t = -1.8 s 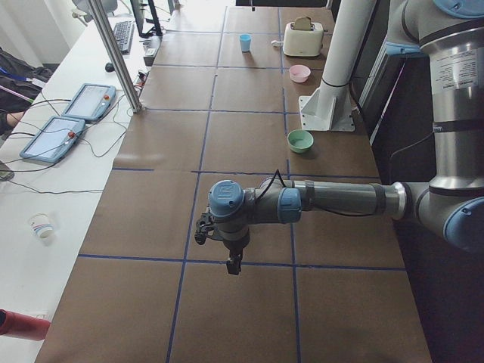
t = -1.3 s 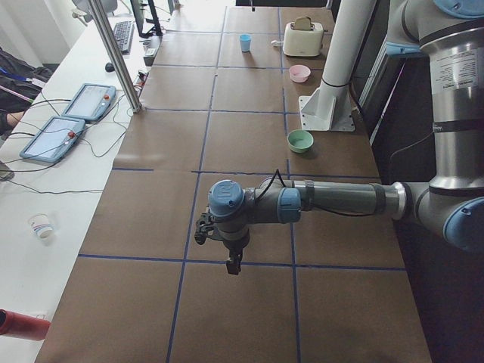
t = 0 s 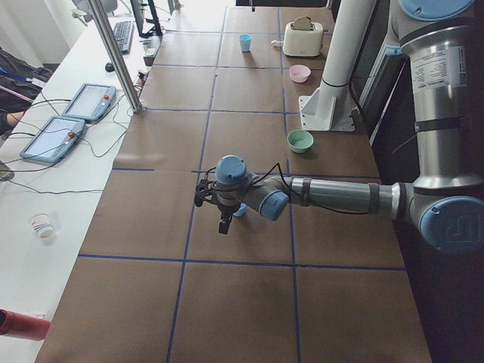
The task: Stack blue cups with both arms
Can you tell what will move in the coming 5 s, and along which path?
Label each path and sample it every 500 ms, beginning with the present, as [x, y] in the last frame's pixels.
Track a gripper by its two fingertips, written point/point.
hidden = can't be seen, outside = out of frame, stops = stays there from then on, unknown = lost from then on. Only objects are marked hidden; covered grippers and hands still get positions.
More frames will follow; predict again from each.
light blue cup: [238, 206] [238, 206] [238, 204] [237, 199] [233, 178] [230, 134] [242, 104] stops
robot's left gripper: [226, 230]/[232, 207] [236, 222]/[239, 202] [240, 223]/[242, 206] [240, 210]/[240, 209] [233, 187]/[233, 186] [232, 135]/[232, 134] [244, 108]/[244, 107] [246, 109]/[246, 108] [243, 110]/[242, 98] [237, 125]/[240, 111] [220, 180]/[230, 163]

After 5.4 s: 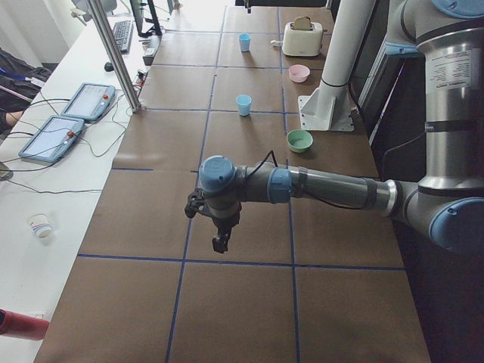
light blue cup: [245, 43] [245, 43] [245, 43] [245, 43] [243, 44] [239, 44] [235, 45] [231, 57] [237, 75] [242, 90] [244, 102]
robot's left gripper: [226, 247]/[236, 223] [238, 275]/[245, 246] stops
robot's right gripper: [250, 15]/[247, 10] [247, 22]/[246, 16] [245, 32]/[244, 26] [245, 39]/[244, 32] [244, 43]/[243, 38] [243, 41]/[243, 41] [237, 44]/[237, 44] [231, 55]/[231, 54] [240, 73]/[240, 72] [247, 87]/[248, 87] [249, 90]/[250, 88]

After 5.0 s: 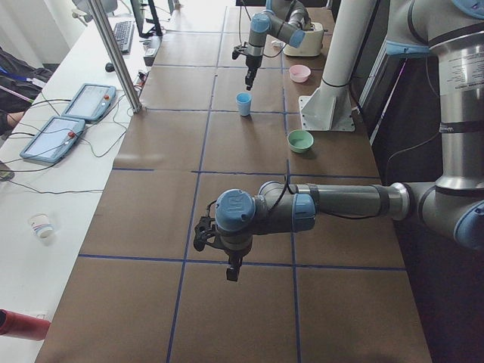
robot's left gripper: [236, 273]/[242, 244] [235, 273]/[241, 244] [236, 269]/[240, 241] [232, 264]/[237, 236] [231, 263]/[236, 236] [234, 267]/[239, 239] [236, 270]/[241, 243] stops
robot's right gripper: [249, 90]/[250, 88] [239, 82]/[243, 74] [225, 52]/[227, 44] [236, 22]/[233, 15] [253, 7]/[250, 1] [258, 6]/outside stops

